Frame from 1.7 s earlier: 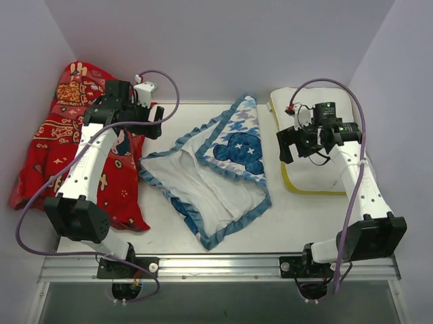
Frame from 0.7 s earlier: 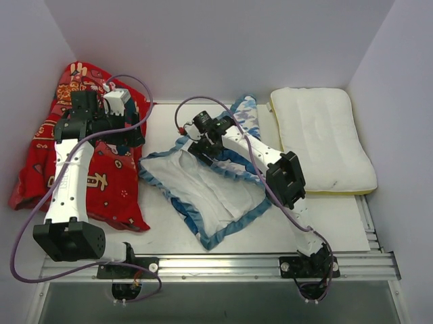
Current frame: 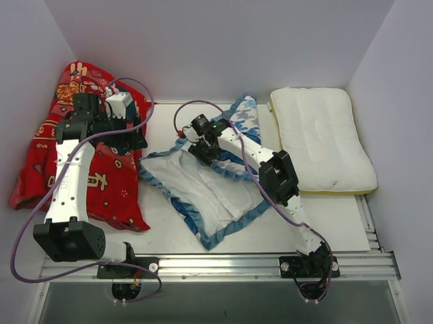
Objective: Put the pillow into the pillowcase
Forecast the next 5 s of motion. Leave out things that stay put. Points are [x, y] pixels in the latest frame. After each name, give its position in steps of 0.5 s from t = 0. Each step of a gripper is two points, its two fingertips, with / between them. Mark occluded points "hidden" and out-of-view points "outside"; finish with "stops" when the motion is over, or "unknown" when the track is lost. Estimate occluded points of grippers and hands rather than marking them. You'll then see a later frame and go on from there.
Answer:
white pillowcase with blue ruffle: [213, 177] [213, 177] [215, 176] [223, 170] [222, 173] [213, 181] [211, 182] [211, 182] [213, 179] [210, 185] [212, 179]
robot's left gripper: [126, 141]/[147, 145] [130, 144]/[149, 146] [138, 141]/[157, 147] [165, 142]/[180, 150] [166, 184]/[166, 184] [161, 182]/[174, 195] [188, 127]/[201, 138] [191, 143]/[193, 145] [157, 151]/[168, 156] [187, 154]/[196, 160] [187, 151]/[195, 155]
robot's right gripper: [207, 165]/[212, 158] [208, 165]/[210, 163] [229, 147]/[230, 146] [310, 131]/[311, 130] [290, 114]/[292, 113] [252, 121]/[266, 110] [254, 152]/[269, 146] [247, 186]/[257, 184] [254, 144]/[268, 140] [252, 189]/[264, 184] [258, 170]/[269, 167]

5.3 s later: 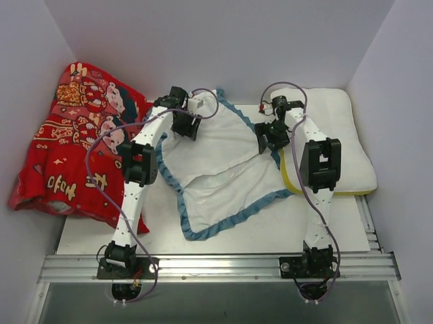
white pillowcase with blue ruffle: [216, 166] [215, 165] [215, 165] [215, 165] [215, 165] [215, 165] [212, 160] [208, 152] [204, 149] stops
white pillow with yellow edge: [322, 140] [322, 140] [322, 140] [324, 145] [333, 162] [329, 183] [326, 191] [322, 192] [307, 193] [299, 190] [298, 183]
robot's left gripper: [184, 135]/[195, 140] [176, 122]/[192, 128] [171, 133]/[187, 141] [163, 131]/[180, 140] [164, 130]/[181, 139] [182, 127]/[196, 137] [217, 162]/[224, 173] [214, 133]/[226, 139] [190, 122]/[206, 126] [169, 141]/[186, 145] [168, 135]/[185, 140]
robot's right gripper: [260, 153]/[274, 150] [290, 123]/[314, 123] [315, 121]/[338, 125] [311, 129]/[324, 130] [333, 138]/[335, 138] [323, 166]/[325, 165] [333, 167]/[335, 166] [329, 168]/[331, 167] [297, 175]/[298, 174] [277, 172]/[290, 158] [271, 166]/[292, 158]

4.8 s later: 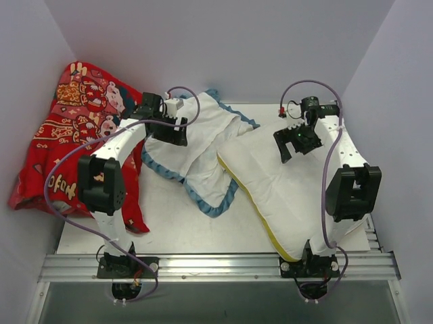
white pillow with yellow edge: [296, 187] [302, 178] [309, 168] [314, 146] [309, 170] [305, 195] [307, 198] [308, 198] [307, 198] [300, 198] [285, 198]
robot's left gripper: [170, 139]/[187, 144] [159, 134]/[177, 137] [164, 137]/[179, 141] [202, 183]/[211, 193] [207, 179]/[215, 192] [199, 156]/[211, 167] [202, 148]/[214, 160] [202, 148]/[211, 158] [200, 145]/[200, 145] [209, 147]/[209, 147] [220, 156]/[220, 156]
robot's right gripper: [282, 162]/[302, 153] [265, 176]/[283, 169] [290, 154]/[292, 153] [310, 127]/[312, 126] [299, 159]/[301, 158] [284, 178]/[286, 177] [284, 184]/[286, 183] [284, 185]/[286, 184] [284, 185]/[286, 184] [287, 178]/[289, 177] [275, 180]/[277, 178]

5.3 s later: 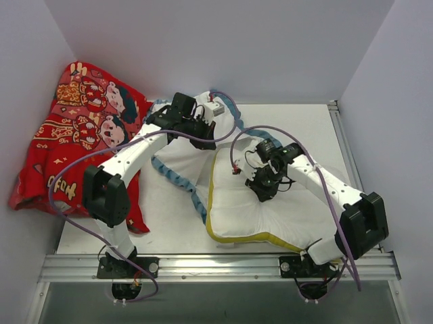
white pillow with yellow edge: [276, 198] [274, 184] [272, 171] [269, 166] [264, 163] [266, 169] [267, 174] [266, 175] [264, 176] [263, 177] [261, 177]
robot's left gripper: [216, 148]/[216, 148] [211, 157]/[211, 157] [207, 155]/[207, 155] [206, 156]/[206, 156] [211, 152]/[211, 152] [212, 155]/[212, 155] [204, 151]/[210, 154] [179, 181]/[188, 186] [181, 190]/[185, 203] [206, 204]/[202, 220] [219, 205]/[219, 205]
robot's right gripper: [261, 200]/[262, 197] [253, 190]/[254, 188] [256, 165]/[258, 164] [251, 152]/[253, 152] [241, 152]/[243, 152] [235, 158]/[251, 158] [222, 187]/[236, 169] [214, 192]/[225, 171] [210, 195]/[217, 175] [213, 185]/[216, 179] [214, 183]/[217, 178]

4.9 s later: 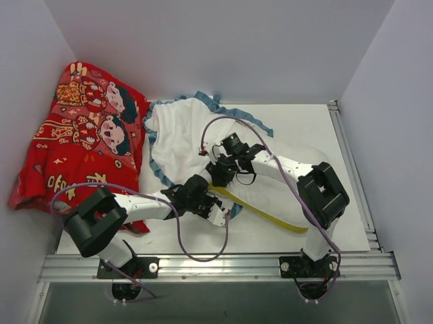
white pillow with yellow edge: [262, 178] [258, 176] [260, 181] [261, 181] [261, 182] [261, 182] [261, 182] [261, 183] [263, 190] [264, 190] [251, 194]
robot's left gripper: [216, 203]/[215, 208] [238, 210]/[238, 210] [201, 169]/[205, 179] [190, 174]/[198, 182] [194, 167]/[202, 174] [194, 157]/[204, 165] [196, 157]/[203, 164] [220, 157]/[220, 157] [210, 168]/[210, 168] [214, 177]/[217, 178] [231, 123]/[239, 131]
robot's right gripper: [214, 184]/[217, 179] [209, 173]/[213, 171] [213, 180]/[216, 179] [214, 179]/[217, 178] [216, 179]/[219, 178] [216, 179]/[219, 178] [216, 179]/[219, 178] [212, 166]/[215, 166] [230, 171]/[246, 173] [293, 172]/[312, 172] [280, 162]/[286, 162]

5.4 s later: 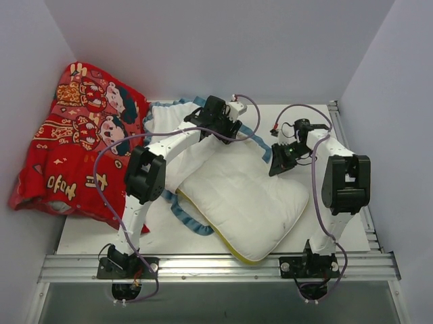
white pillow with yellow edge: [240, 196] [242, 196] [238, 198] [238, 193] [241, 184] [239, 185] [239, 185] [240, 180] [241, 178] [240, 174] [239, 169]
robot's left gripper: [226, 132]/[235, 139] [226, 121]/[234, 129] [227, 124]/[233, 131] [245, 137]/[245, 137] [259, 138]/[259, 138] [215, 103]/[228, 109] [128, 113]/[148, 120] [136, 172]/[149, 192] [186, 204]/[181, 227] [203, 208]/[203, 208] [229, 221]/[229, 221]
robot's right gripper: [270, 174]/[272, 174] [278, 170]/[294, 170] [279, 186]/[288, 187] [277, 178]/[278, 179] [278, 159]/[280, 159] [268, 156]/[287, 153] [205, 208]/[218, 186] [212, 192]/[213, 191] [209, 192]/[210, 190] [211, 192]/[212, 191] [204, 186]/[206, 185]

